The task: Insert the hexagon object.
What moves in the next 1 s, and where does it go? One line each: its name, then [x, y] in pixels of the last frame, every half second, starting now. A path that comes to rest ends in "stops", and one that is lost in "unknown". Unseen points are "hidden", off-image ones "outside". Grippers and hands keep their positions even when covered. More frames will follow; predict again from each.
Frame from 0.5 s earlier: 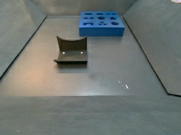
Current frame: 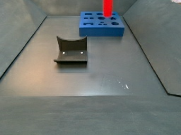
red hexagon peg: [108, 6] [118, 11] [116, 11]

